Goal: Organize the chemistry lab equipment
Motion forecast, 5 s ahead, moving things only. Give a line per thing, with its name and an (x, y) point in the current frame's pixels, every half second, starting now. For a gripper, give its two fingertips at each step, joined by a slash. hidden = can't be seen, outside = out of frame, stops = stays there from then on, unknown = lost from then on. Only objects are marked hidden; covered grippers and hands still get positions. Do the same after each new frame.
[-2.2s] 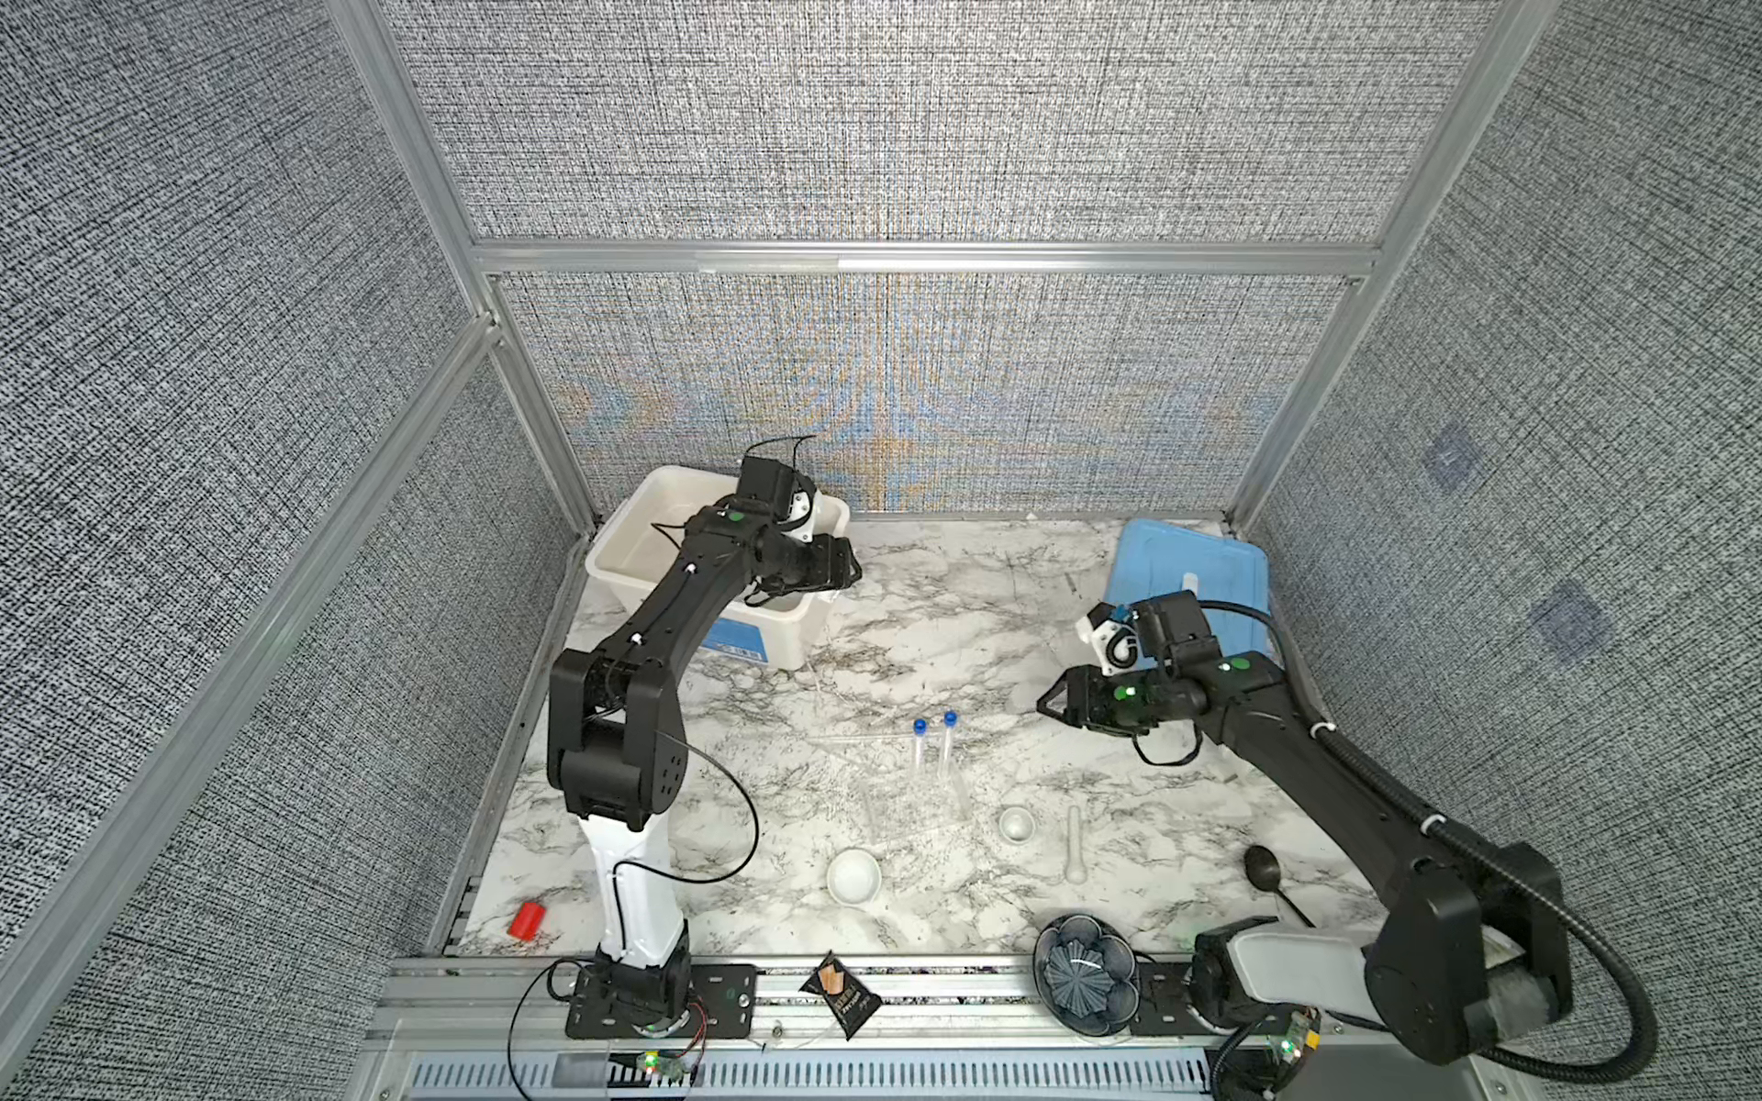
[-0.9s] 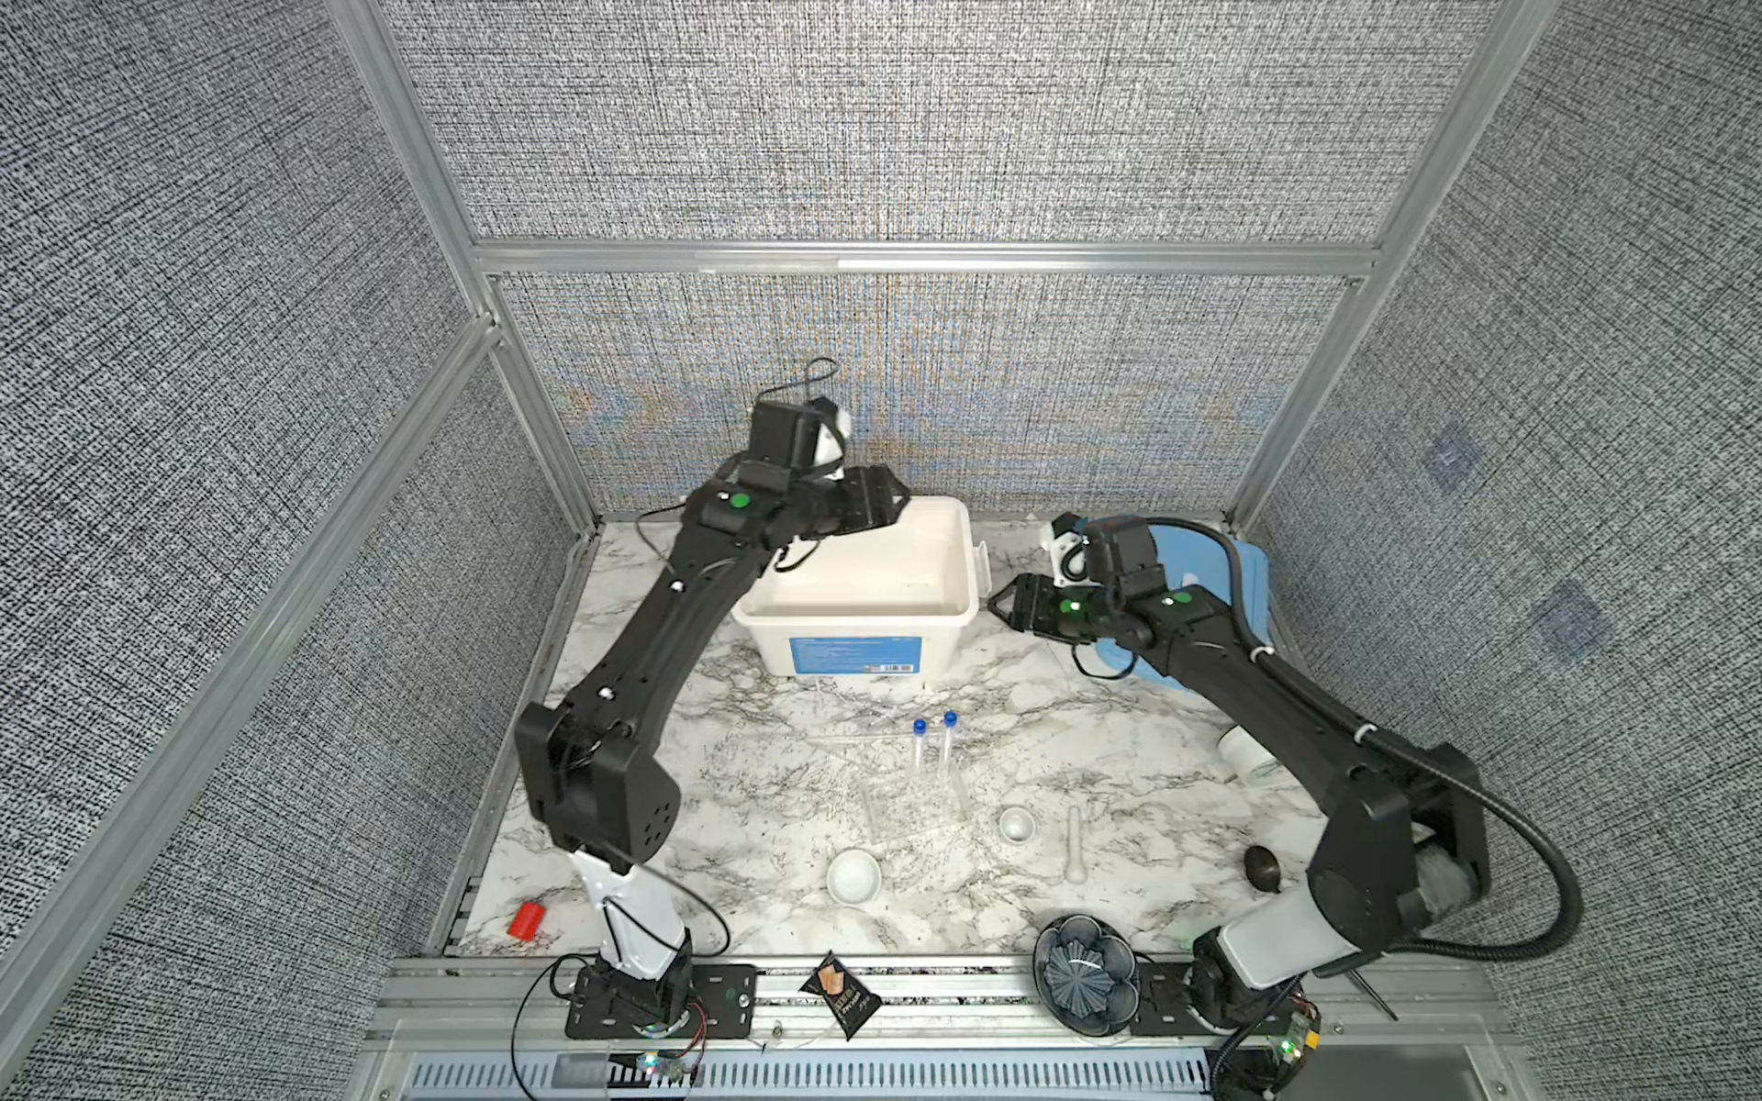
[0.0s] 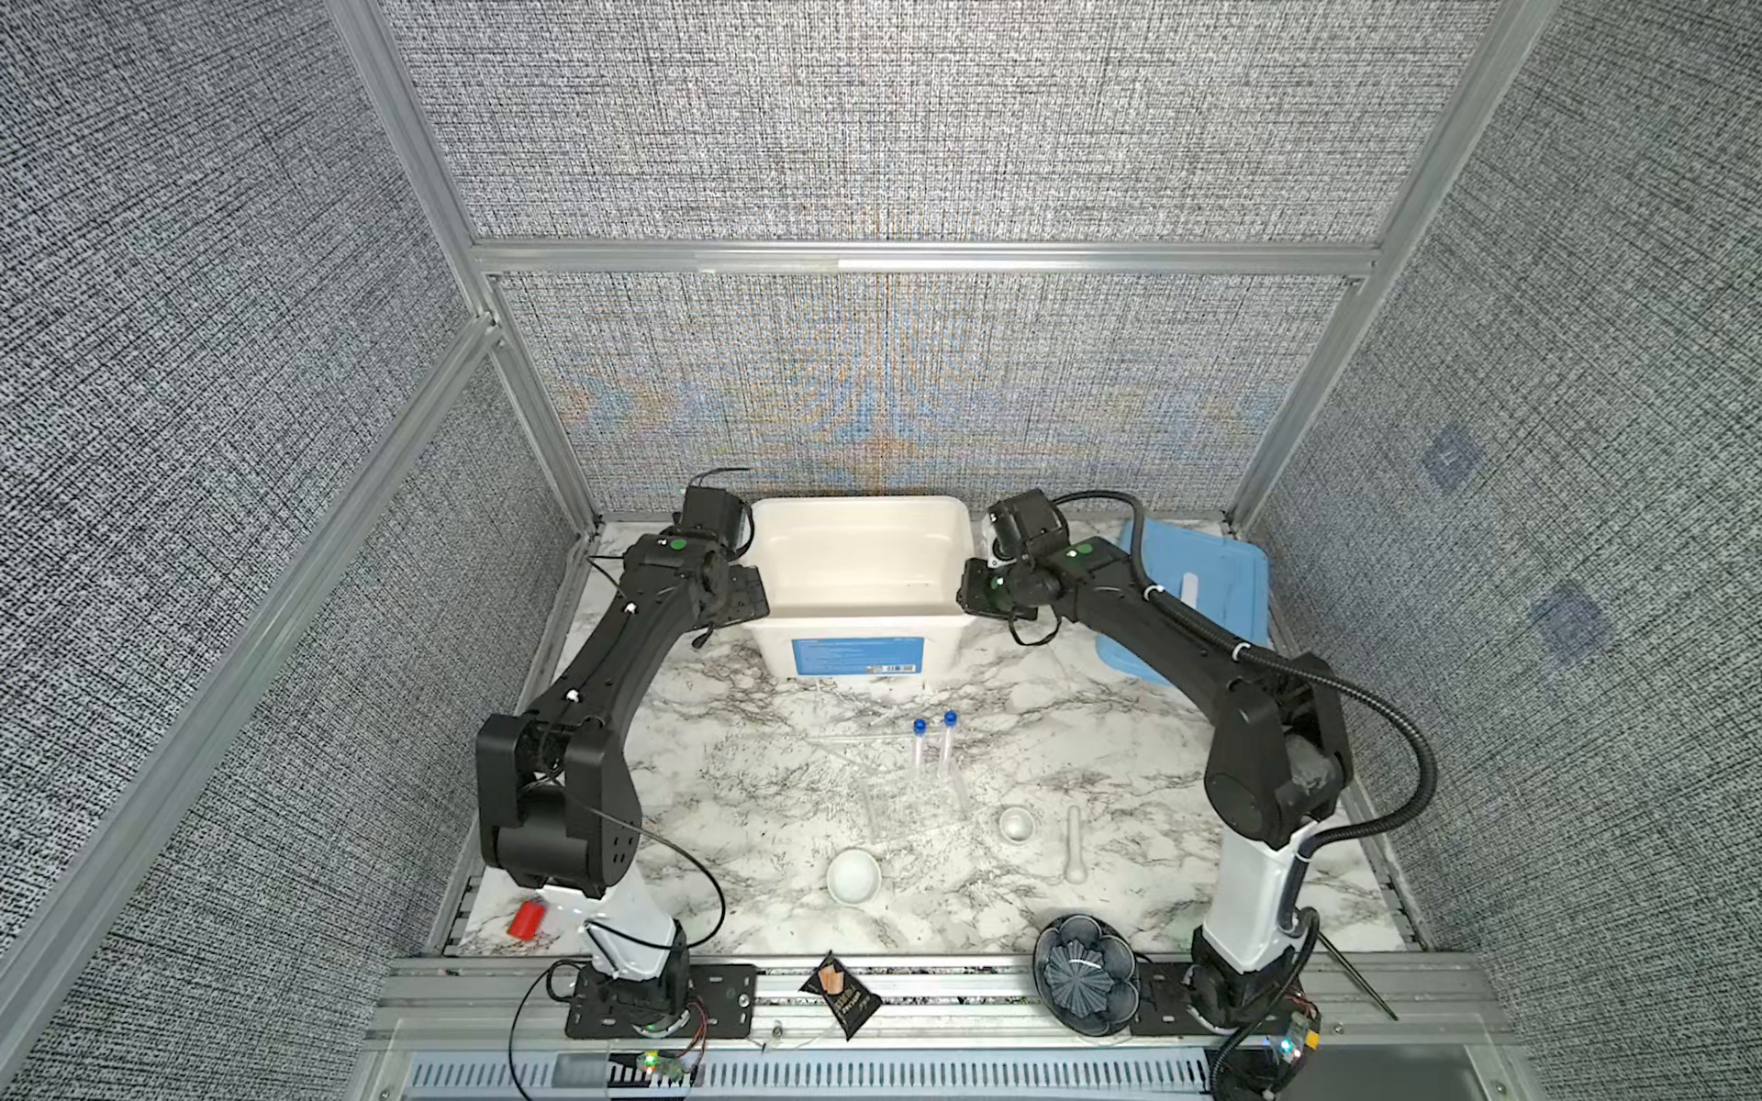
white plastic bin with blue label: (859, 586) (898, 597) (920, 606) (916, 601) (903, 592) (903, 592) (901, 590) (893, 583) stops
robot's left gripper: (678, 621)/(747, 604) (754, 618)/(807, 598) (784, 592)/(834, 572) (795, 542)/(839, 531) (776, 519)/(823, 504) (728, 550)/(779, 530) (714, 601)/(767, 576) stops
robot's right gripper: (961, 596)/(977, 599) (1016, 601)/(1029, 604) (1048, 609)/(1079, 613) (1029, 710)/(1057, 696) (975, 703)/(990, 677) (973, 735)/(971, 706) (954, 739)/(947, 711) stops

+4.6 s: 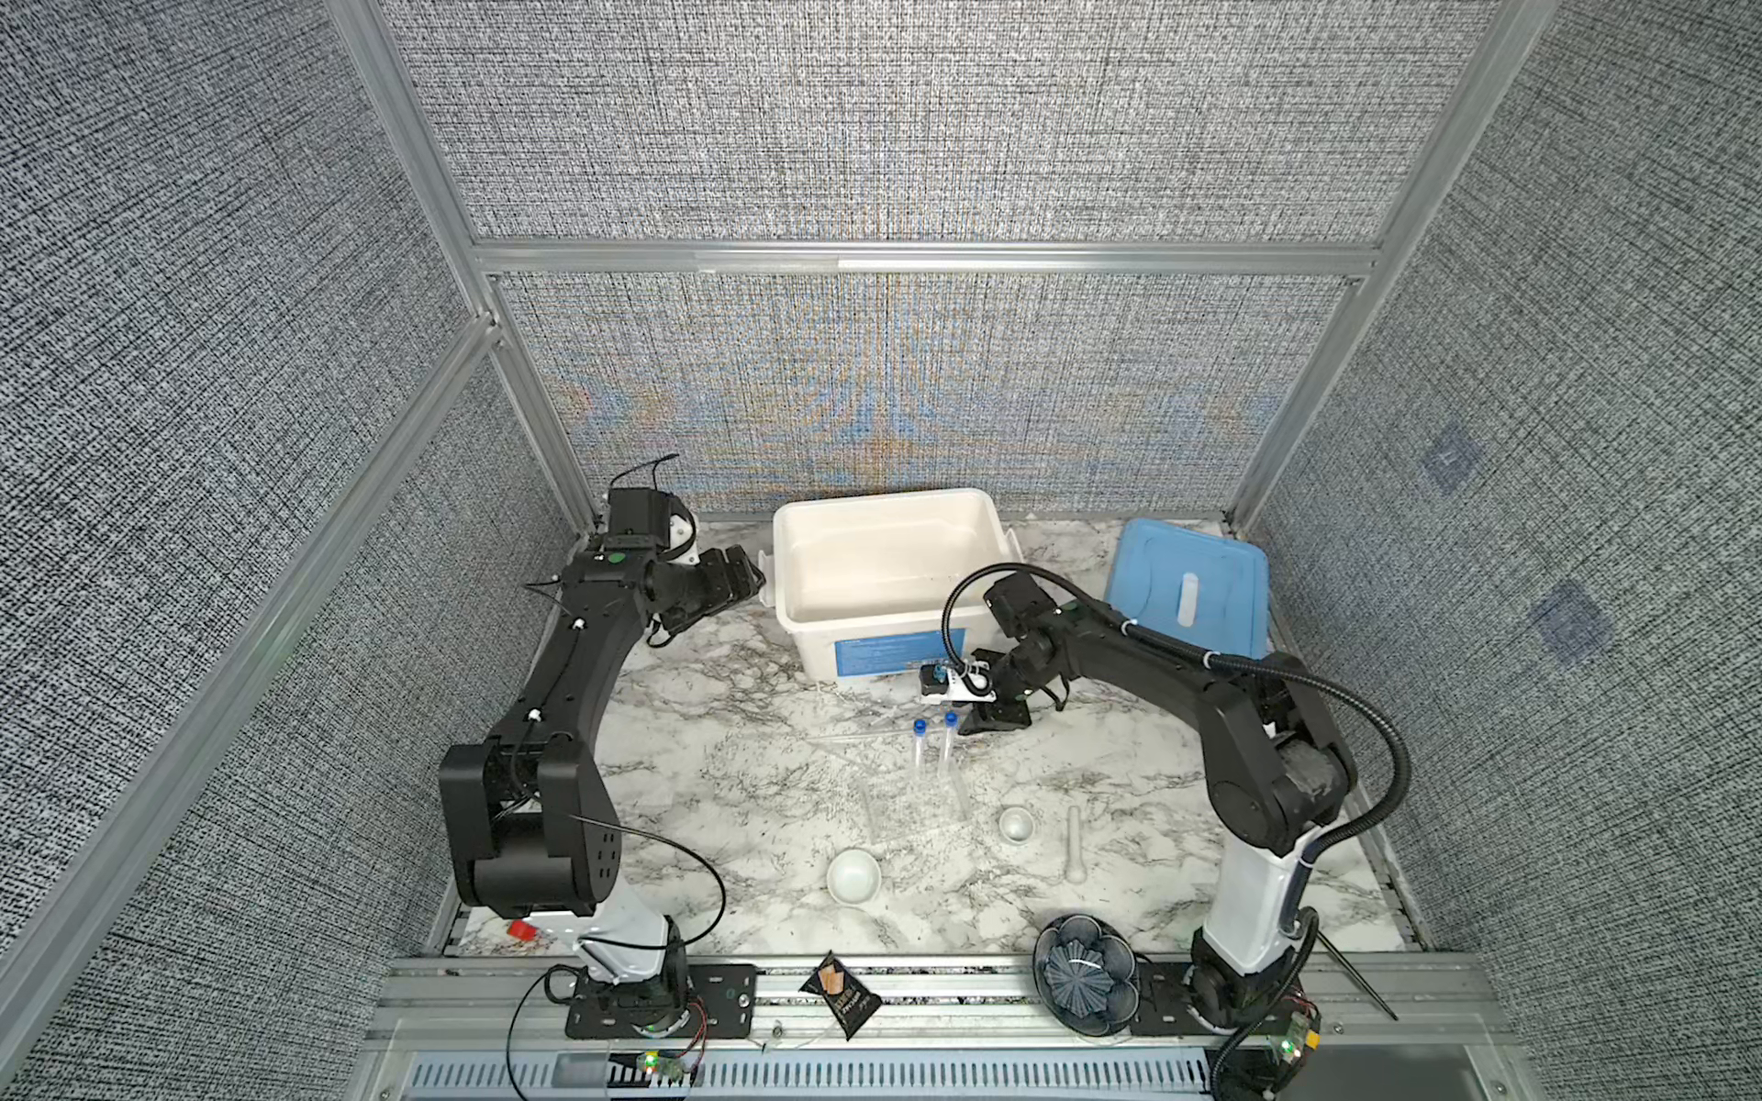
thin glass stirring rod: (889, 732) (889, 732) (889, 732) (889, 732) (889, 732) (888, 729) (892, 700) (902, 647) (911, 578) (922, 537) (929, 547)
robot's left gripper: (711, 606)/(762, 580) (712, 608)/(763, 581) (712, 610)/(763, 583) (711, 610)/(763, 583) (711, 610)/(762, 583) (708, 611)/(760, 586) (706, 610)/(758, 584) (714, 602)/(763, 575) (740, 598)/(782, 576) (764, 604)/(794, 597) (779, 605)/(791, 604)
robot's right gripper: (961, 733)/(956, 705) (954, 739)/(950, 713) (948, 731)/(945, 713) (949, 734)/(946, 711) (949, 732)/(946, 714) (943, 720)/(943, 716) (956, 716)/(955, 712) (964, 663)/(964, 661) (975, 609)/(975, 607) (986, 567)/(987, 564) (995, 564)/(996, 561)

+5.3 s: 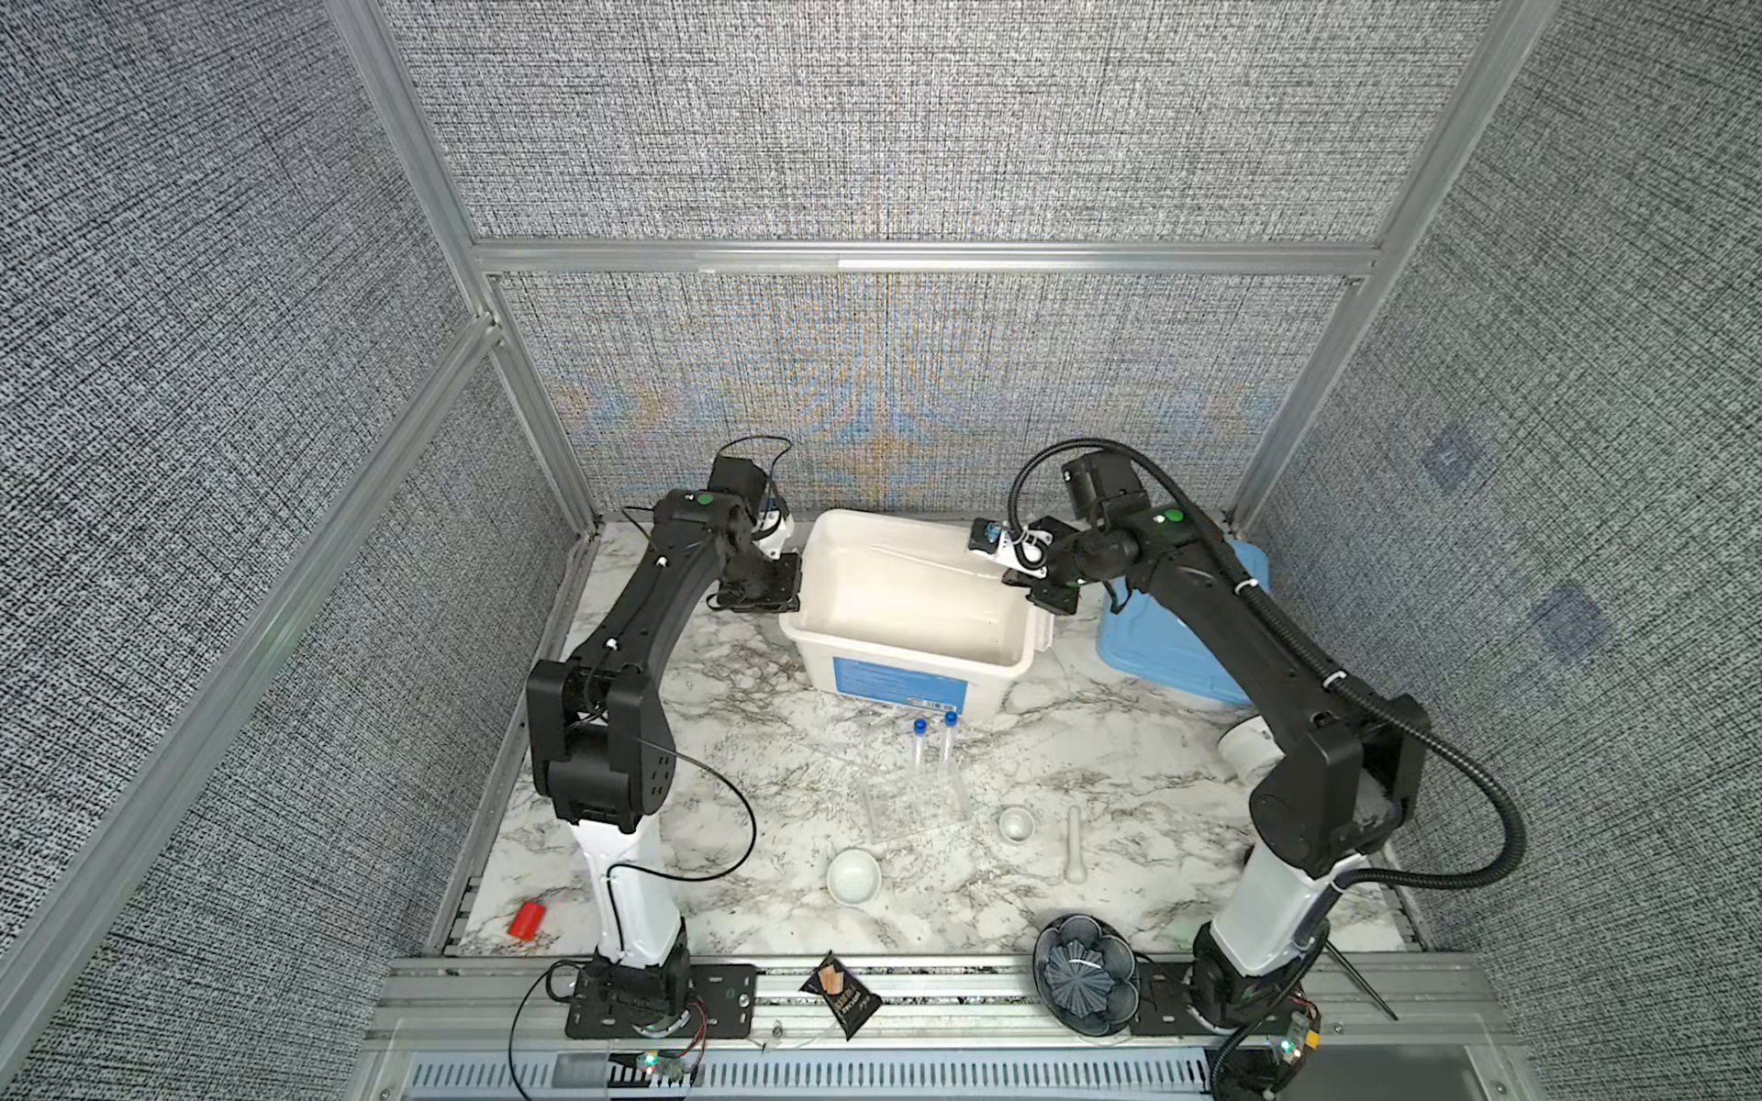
thin glass stirring rod: (936, 562) (918, 591) (908, 621) hidden hidden hidden hidden hidden hidden hidden hidden
robot's left gripper: (787, 607)/(797, 607) (795, 612)/(813, 609) (801, 618)/(827, 610) (774, 603)/(805, 590) (650, 669)/(692, 642) (617, 754)/(656, 720) (699, 756)/(734, 728) (768, 792)/(799, 778) (815, 861)/(843, 852) (835, 876)/(854, 871) (830, 877)/(833, 876)
robot's right gripper: (1007, 580)/(1007, 578) (983, 603)/(983, 601) (967, 634)/(967, 632) (963, 673)/(964, 662) (958, 634)/(962, 611) (978, 579)/(991, 554) (1036, 524)/(1071, 498) (1082, 568)/(1134, 547) (1077, 606)/(1127, 582) (1093, 602)/(1146, 577) (1096, 607)/(1150, 582)

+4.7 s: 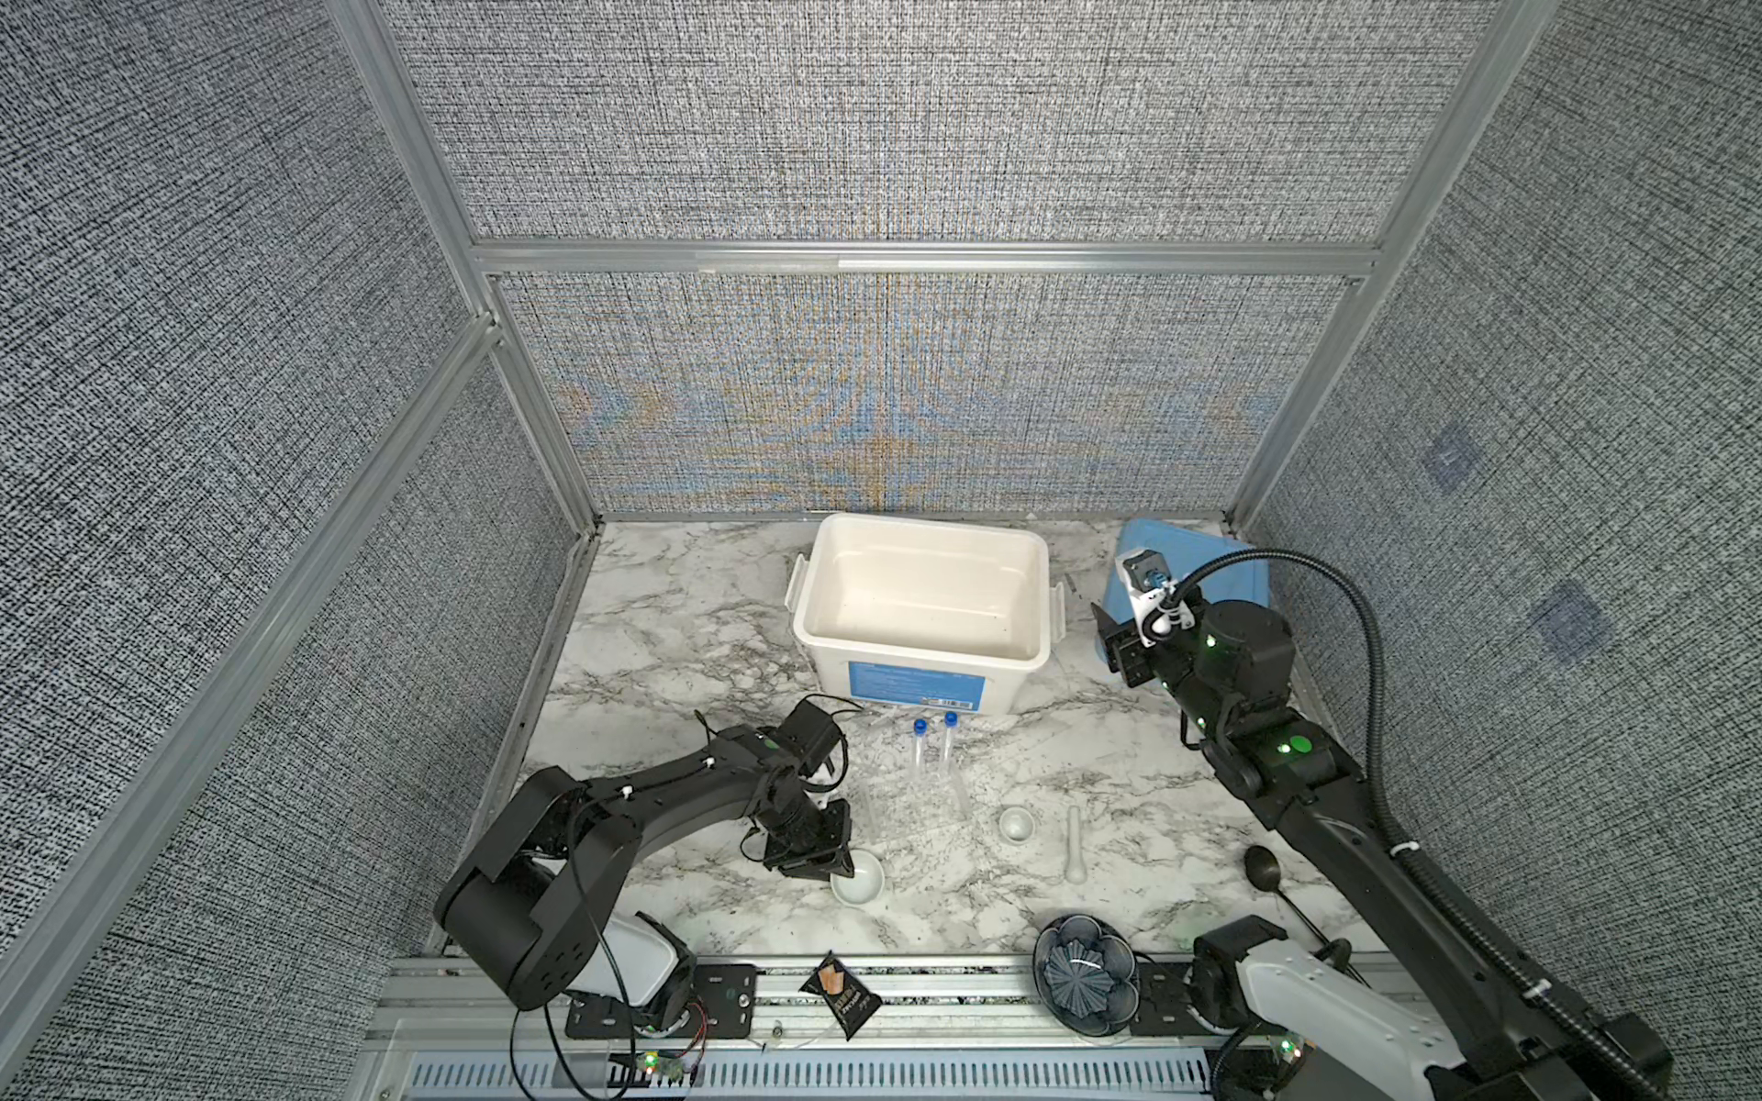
white plastic bin with blue label: (925, 611) (925, 611) (925, 611) (925, 611) (923, 611) (907, 613) (896, 604) stops
white porcelain bowl: (854, 875) (848, 865) (807, 759) (835, 666) (864, 588) stops
robot's left gripper: (836, 879)/(852, 875) (825, 875)/(829, 874) (782, 776)/(786, 774) (804, 591)/(808, 591) (850, 592)/(853, 592) (850, 600)/(853, 599) (859, 595)/(862, 594) (855, 606)/(868, 597) (844, 595)/(870, 579) (829, 553)/(862, 537) (782, 535)/(821, 523)
robot's right gripper: (1094, 604)/(1147, 580) (1098, 606)/(1152, 581) (1101, 564)/(1161, 540) (1098, 557)/(1182, 534) (1086, 553)/(1167, 531) (1075, 559)/(1152, 546) (1077, 567)/(1155, 554) (1083, 579)/(1160, 565) (1107, 604)/(1184, 619) (1084, 694)/(1152, 708) (1052, 802)/(1096, 802)

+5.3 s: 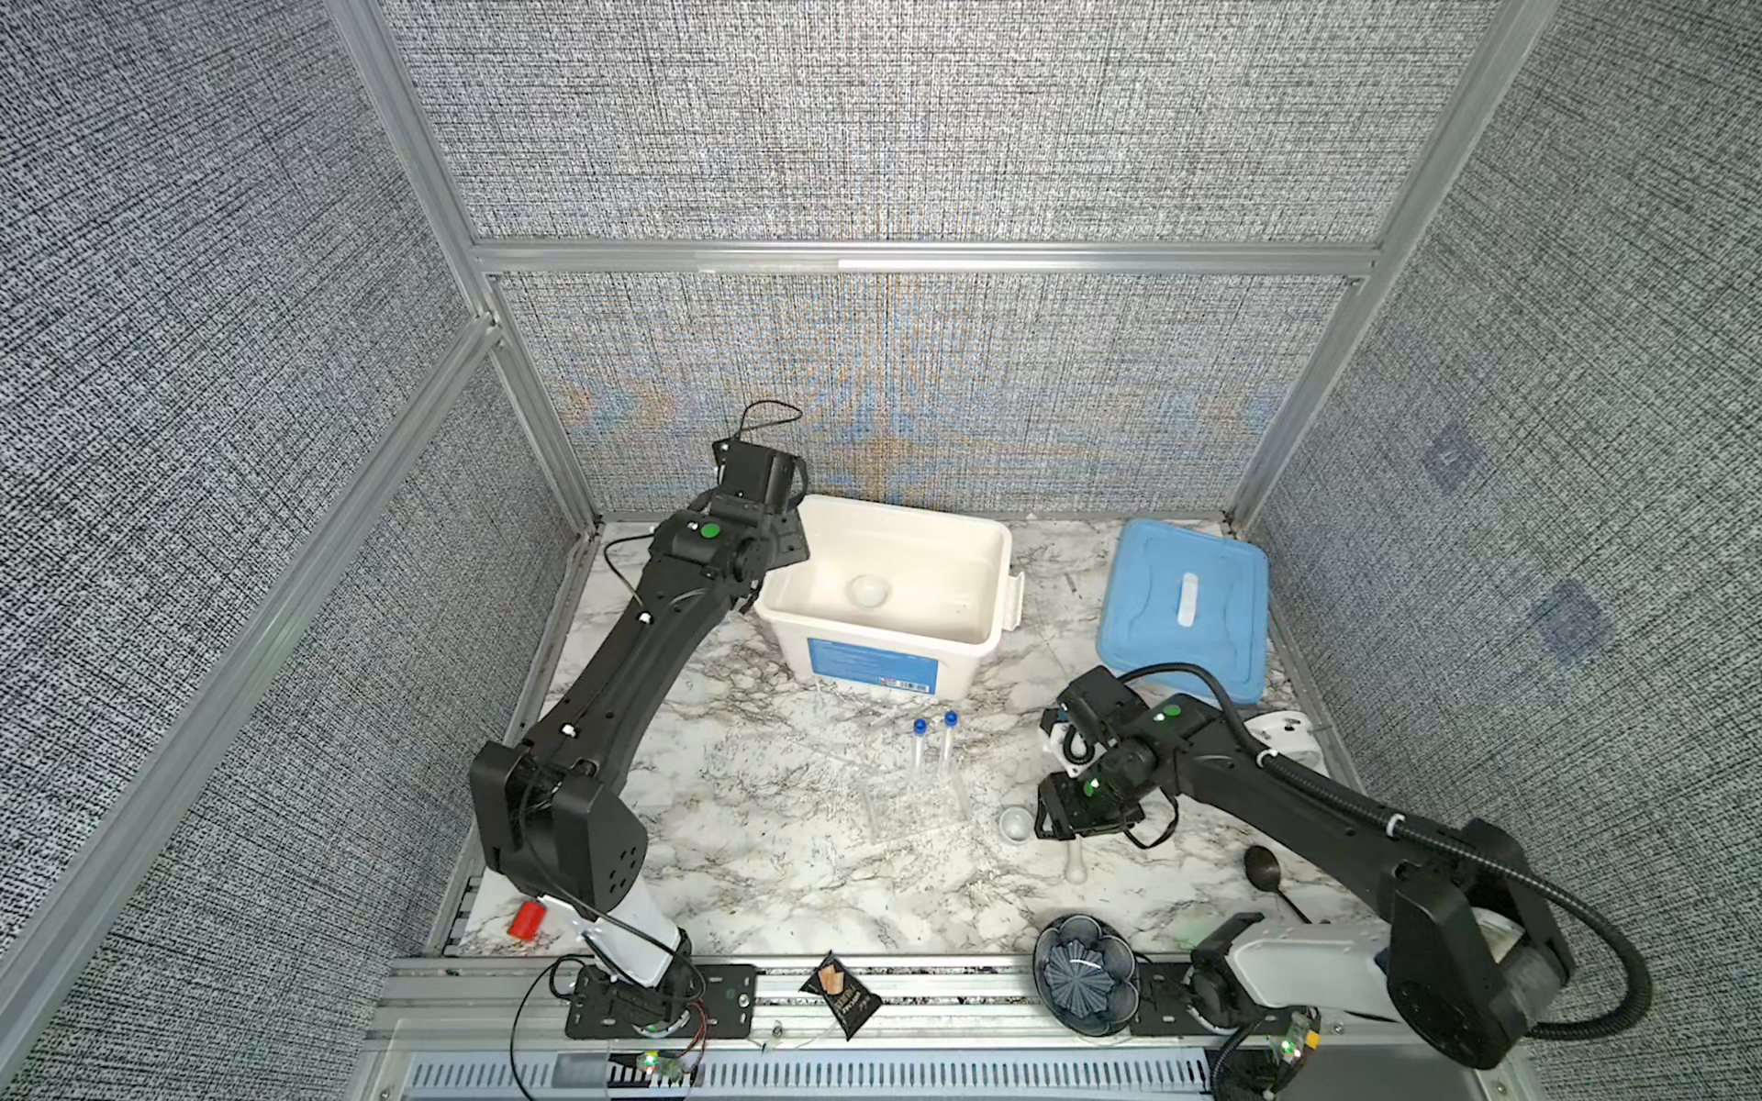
white plastic bin with blue label: (889, 595) (889, 595) (889, 595) (904, 596) (918, 597) (943, 595) stops
white porcelain bowl: (867, 589) (867, 589) (867, 589) (877, 591) (887, 594) (904, 595) stops
small white crucible: (1016, 820) (1016, 820) (1021, 820) (1038, 728) (1055, 636) (1014, 601) (950, 607) (911, 611) hidden hidden hidden
robot's left gripper: (736, 544)/(785, 531) (684, 568)/(738, 550) (718, 579)/(770, 562) (749, 595)/(794, 582) (797, 620)/(834, 607) (838, 629)/(877, 622) (835, 641)/(876, 626) (812, 645)/(852, 623) (823, 651)/(858, 628) (810, 629)/(846, 605) (723, 602)/(770, 578)
robot's right gripper: (1037, 833)/(1071, 828) (1021, 829)/(1041, 824) (1029, 827)/(1033, 826) (1044, 794)/(1049, 793) (1079, 639)/(1083, 640) (1022, 594)/(1026, 594) (944, 597)/(947, 597) (915, 629)/(918, 629) (911, 648)/(914, 648) (901, 628)/(923, 626) (940, 556)/(969, 556)

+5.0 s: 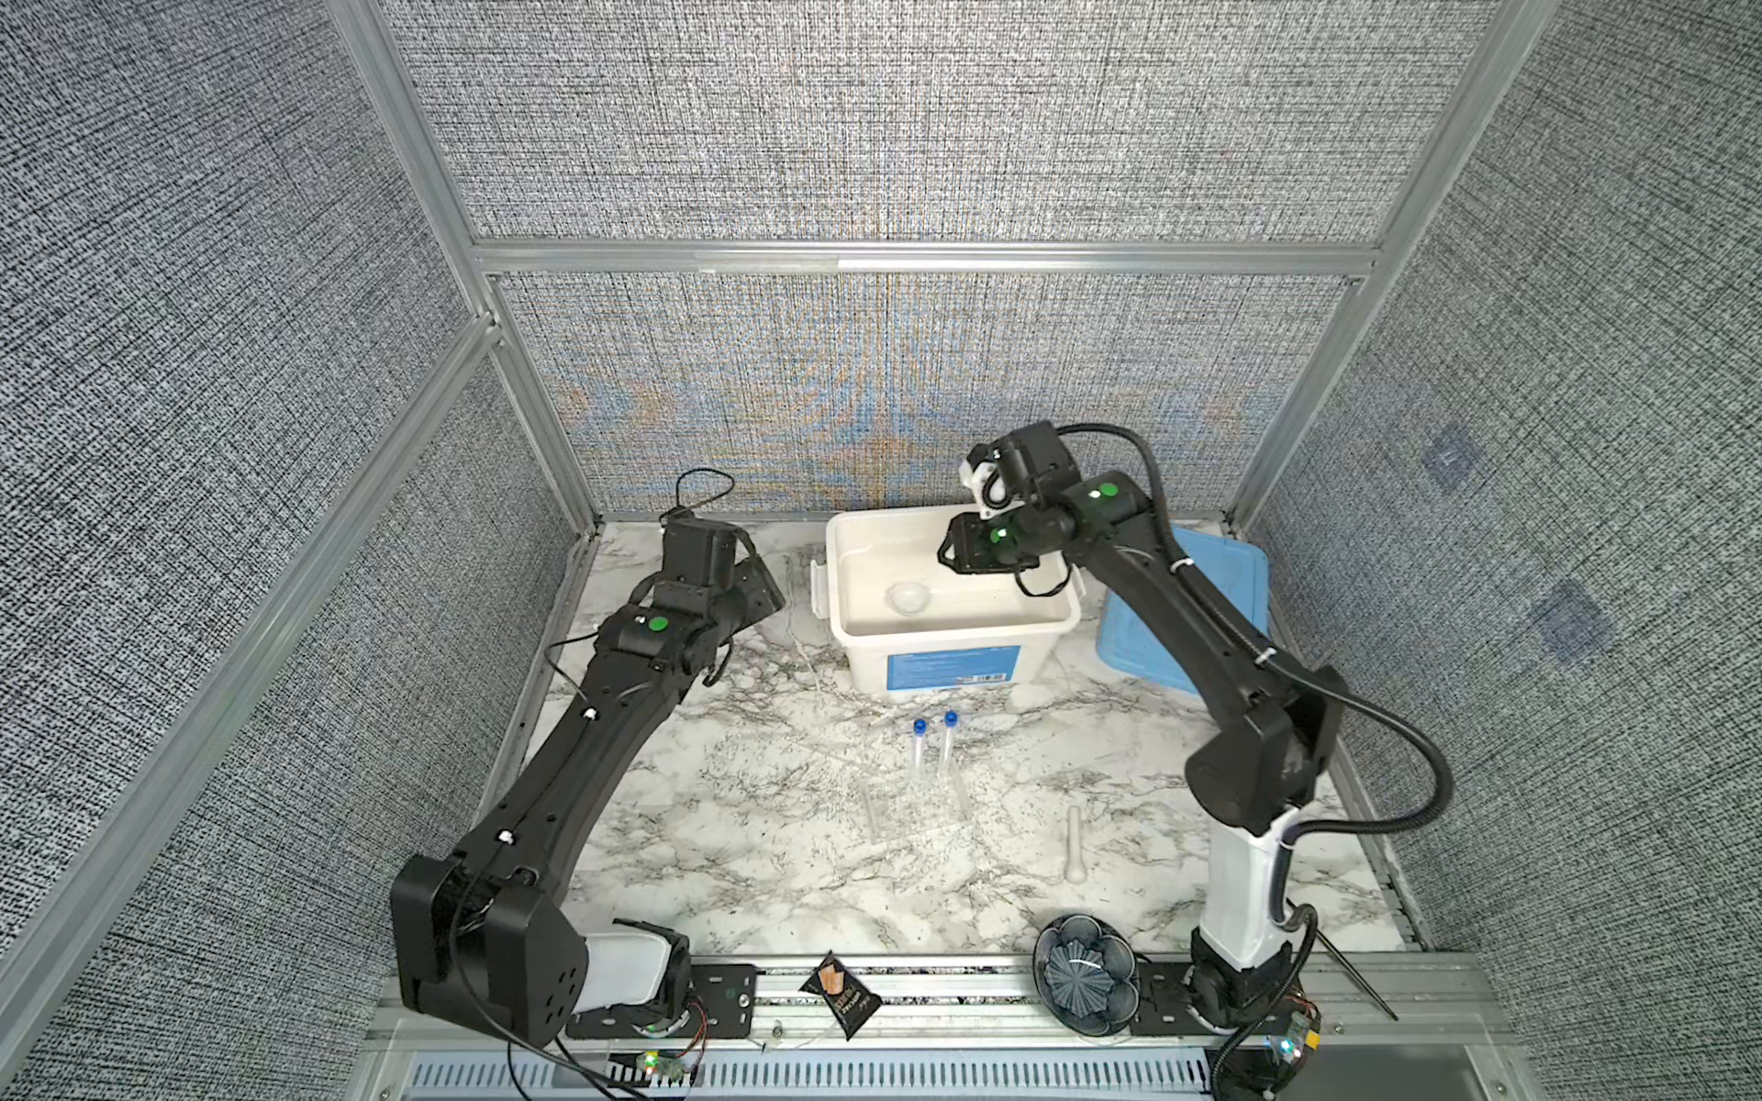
white pestle: (1074, 842) (1074, 842) (1074, 842) (1074, 842) (1074, 842) (1076, 842) (1093, 806) (1115, 762) (1081, 648) (1008, 581) (980, 590)
robot's left gripper: (723, 602)/(770, 578) (677, 616)/(725, 587) (655, 630)/(703, 595) (633, 648)/(692, 604) (622, 678)/(683, 628) (614, 679)/(675, 627) (617, 668)/(677, 618) (623, 667)/(684, 621) (629, 673)/(690, 629) (632, 665)/(696, 623) (627, 683)/(693, 640)
robot's right gripper: (940, 556)/(970, 556) (1056, 660)/(1093, 658) (1077, 818)/(1119, 818) (1057, 860)/(1101, 861) (1077, 868)/(1097, 869) (1087, 865)/(1096, 866) (1103, 820)/(1113, 820) (1121, 754)/(1131, 755) (1092, 635)/(1102, 634) (1006, 565)/(1014, 563) (995, 597)/(1003, 595)

